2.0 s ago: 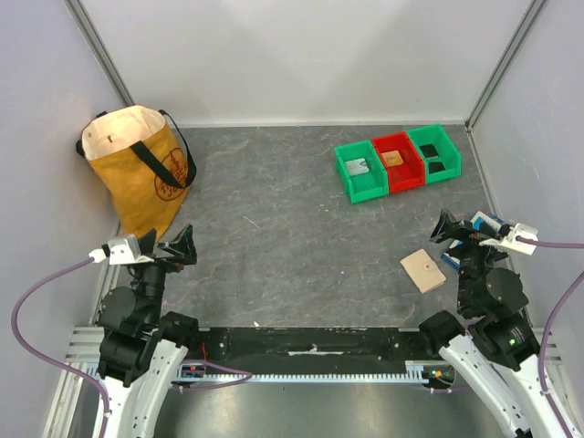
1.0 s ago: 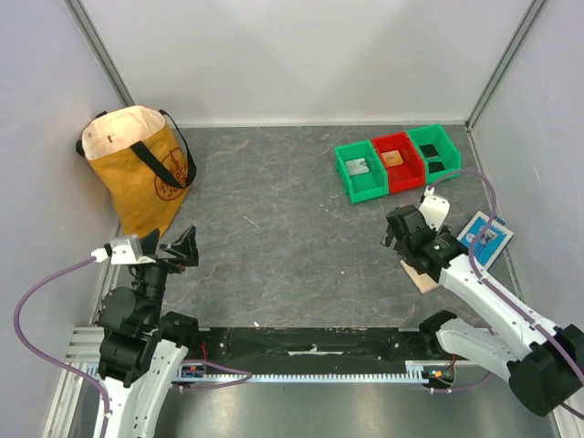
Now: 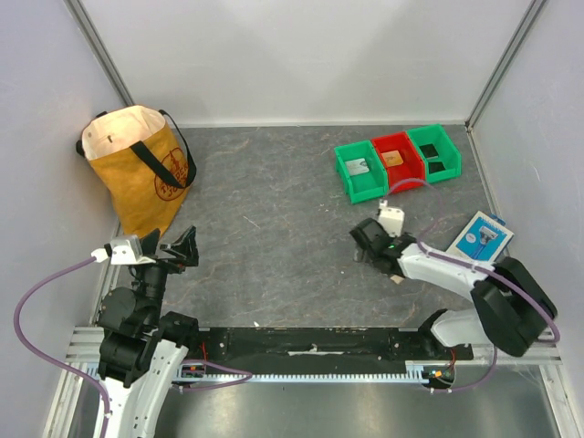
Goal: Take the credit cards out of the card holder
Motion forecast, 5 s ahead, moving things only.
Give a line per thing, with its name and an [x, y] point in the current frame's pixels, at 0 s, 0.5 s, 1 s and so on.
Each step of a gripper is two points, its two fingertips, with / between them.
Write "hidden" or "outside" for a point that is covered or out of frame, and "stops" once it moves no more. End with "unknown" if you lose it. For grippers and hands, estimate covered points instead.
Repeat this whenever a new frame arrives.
beige card holder: [391, 263] [309, 264] [292, 264] [292, 264] [288, 268] [288, 269] [288, 272] [288, 270] [288, 266] stops
robot's left gripper: [160, 227]/[191, 225] [160, 227]/[192, 225] [171, 225]/[202, 224] [177, 225]/[208, 224] [181, 225]/[211, 225] [182, 225]/[212, 225] [219, 234]/[243, 233] [249, 271]/[264, 262] [262, 278]/[276, 269] [275, 272]/[286, 265] [280, 270]/[280, 270]
robot's right gripper: [364, 255]/[392, 260] [309, 242]/[336, 241] [306, 256]/[327, 248] [300, 266]/[312, 254] [296, 284]/[308, 269] [293, 272]/[305, 259] [302, 273]/[302, 273] [305, 275]/[305, 275] [304, 270]/[304, 270] [301, 270]/[301, 270] [293, 268]/[305, 269]

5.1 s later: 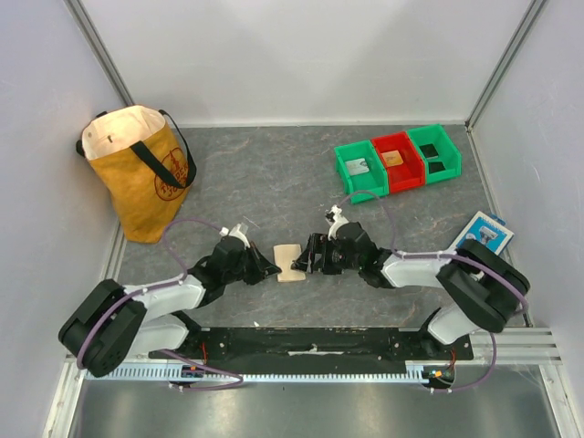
robot's right gripper: [293, 266]/[312, 266] [305, 234]/[329, 226] [286, 260]/[306, 248] [281, 261]/[294, 253] [279, 261]/[289, 256] [290, 257]/[291, 256] [296, 258]/[302, 254] [280, 269]/[287, 261] [282, 265]/[287, 258] [285, 259]/[286, 259] [311, 257]/[311, 257]

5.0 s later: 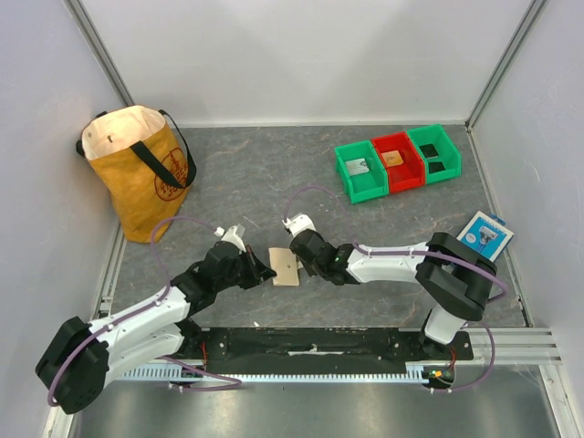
beige card holder: [284, 266] [289, 266] [290, 266] [290, 266] [290, 266] [288, 266] [286, 265] [294, 262] [297, 261] stops
robot's left gripper: [274, 273]/[274, 273] [267, 265]/[289, 260] [280, 247]/[306, 249] [284, 254]/[310, 260] [281, 257]/[299, 263] [267, 255]/[281, 259] [261, 266]/[262, 266] [272, 264]/[272, 264] [277, 264]/[277, 264] [277, 264]/[277, 264] [272, 261]/[281, 261]
robot's right gripper: [310, 257]/[310, 257] [323, 251]/[323, 251] [320, 259]/[320, 259] [320, 258]/[320, 258] [321, 258]/[321, 258] [323, 256]/[323, 256] [327, 257]/[327, 257] [316, 236]/[325, 233] [316, 245]/[319, 244] [306, 251]/[308, 250] [293, 261]/[294, 260]

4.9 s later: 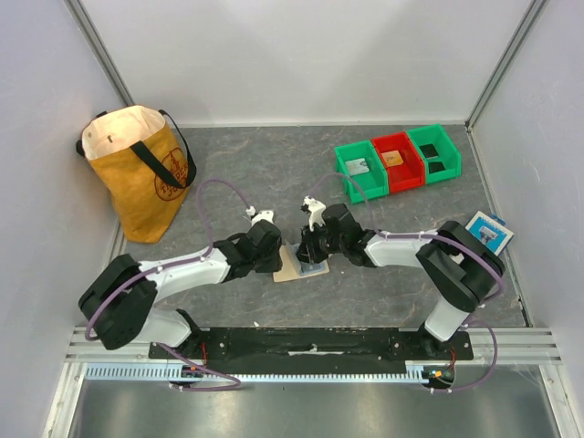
robot's left gripper: [275, 263]/[281, 263] [269, 252]/[277, 251] [287, 263]/[288, 263] [278, 273]/[278, 273] [278, 273]/[278, 273] [278, 273]/[278, 273] [278, 273]/[278, 273] [272, 259]/[273, 259] [271, 255]/[272, 254] [288, 253]/[292, 253] [293, 252]/[299, 250]
robot's right gripper: [295, 258]/[296, 257] [291, 262]/[292, 261] [297, 248]/[299, 246] [304, 245]/[313, 241] [305, 248]/[313, 244] [304, 248]/[309, 246] [296, 254]/[301, 252] [281, 268]/[290, 262] [280, 268]/[290, 262] [300, 243]/[304, 241] [313, 251]/[315, 250]

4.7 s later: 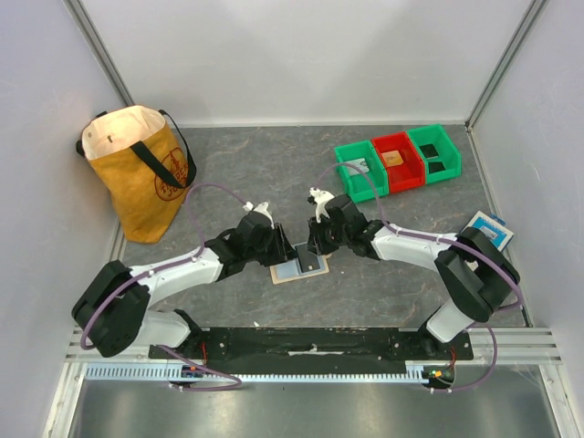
black credit card: [308, 258] [307, 258] [307, 257] [306, 259] [305, 260] [303, 262] [301, 265] stops
robot's left gripper: [289, 256]/[297, 254] [292, 254]/[298, 252] [294, 261]/[299, 259] [297, 263]/[301, 261] [298, 264]/[298, 264] [295, 267]/[295, 267] [293, 270]/[293, 270] [293, 270]/[293, 270] [293, 270]/[293, 270] [293, 269]/[296, 266] [293, 269]/[293, 269]

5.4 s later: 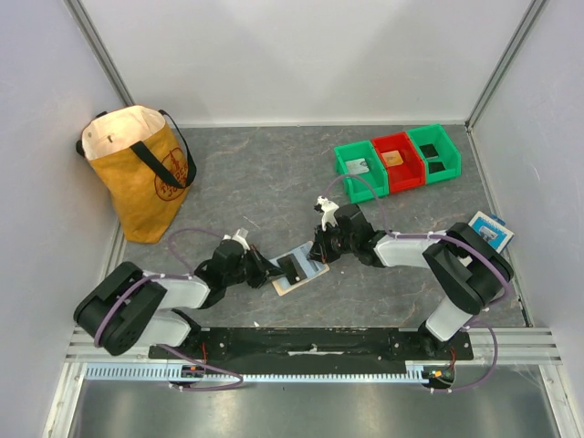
black credit card: [292, 269] [285, 266] [289, 253] [294, 243] [295, 242] [326, 206] [402, 156] [434, 142] [434, 145] [431, 151] [431, 151]
robot's left gripper: [285, 272]/[285, 272] [273, 270]/[273, 270] [275, 259]/[275, 259] [285, 245]/[285, 245] [286, 243]/[286, 243] [246, 207]/[265, 209] [187, 208]/[218, 206] [188, 212]/[219, 210] stops
robot's right gripper: [309, 257]/[309, 257] [310, 250]/[312, 249] [301, 243]/[309, 235] [300, 246]/[303, 238] [300, 240]/[300, 240] [327, 208]/[327, 208] [407, 156]/[407, 156] [437, 140]/[437, 140] [435, 142]/[435, 142] [429, 148]/[434, 154] [434, 137]/[447, 148]

